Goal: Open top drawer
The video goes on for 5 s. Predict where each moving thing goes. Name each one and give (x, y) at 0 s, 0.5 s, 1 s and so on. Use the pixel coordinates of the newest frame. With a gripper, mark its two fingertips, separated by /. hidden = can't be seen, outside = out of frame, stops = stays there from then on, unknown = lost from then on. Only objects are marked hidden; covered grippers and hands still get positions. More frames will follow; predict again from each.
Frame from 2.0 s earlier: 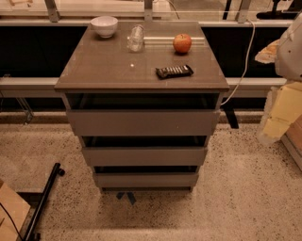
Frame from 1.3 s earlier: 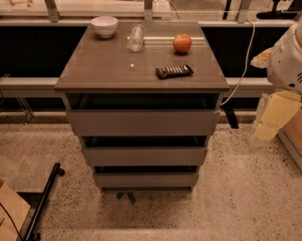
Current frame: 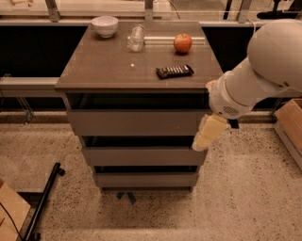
gray top drawer: (143, 116) (143, 116) (143, 116) (143, 116) (143, 116) (143, 116) (143, 116) (143, 118) (143, 123) stops
robot gripper with yellow fingers: (207, 86)/(197, 148) (200, 92)/(189, 148) (196, 96)/(184, 151) (190, 101)/(176, 153) (185, 104)/(170, 151) (185, 103)/(171, 145) (186, 102)/(172, 141) (183, 108)/(172, 136) (180, 119)/(176, 131) stops

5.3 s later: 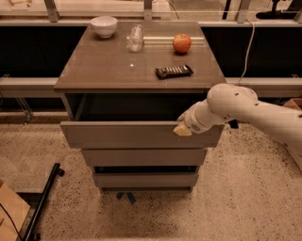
gray top drawer: (143, 123) (143, 124) (143, 126) (143, 129) (143, 131) (142, 132) (142, 133) (142, 133) (142, 134) (142, 135) (142, 138)
robot gripper with yellow fingers: (178, 119)/(175, 131) (183, 120)/(175, 141) (183, 124)/(178, 138) (189, 130)/(186, 141) (191, 132)/(189, 143) (191, 136)/(189, 147) (191, 137)/(188, 148) (194, 139)/(191, 152) (197, 140)/(194, 156) (199, 142)/(196, 159) (200, 149)/(199, 160)

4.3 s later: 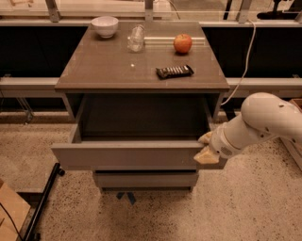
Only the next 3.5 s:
gray top drawer: (142, 134) (142, 137) (142, 138) (142, 140) (142, 142) stops
robot gripper with yellow fingers: (199, 140)/(195, 158) (199, 147)/(198, 160) (200, 149)/(199, 160) (201, 153)/(200, 165) (205, 157)/(204, 168) (207, 159)/(208, 170) (208, 158)/(207, 174) (214, 151)/(209, 184)

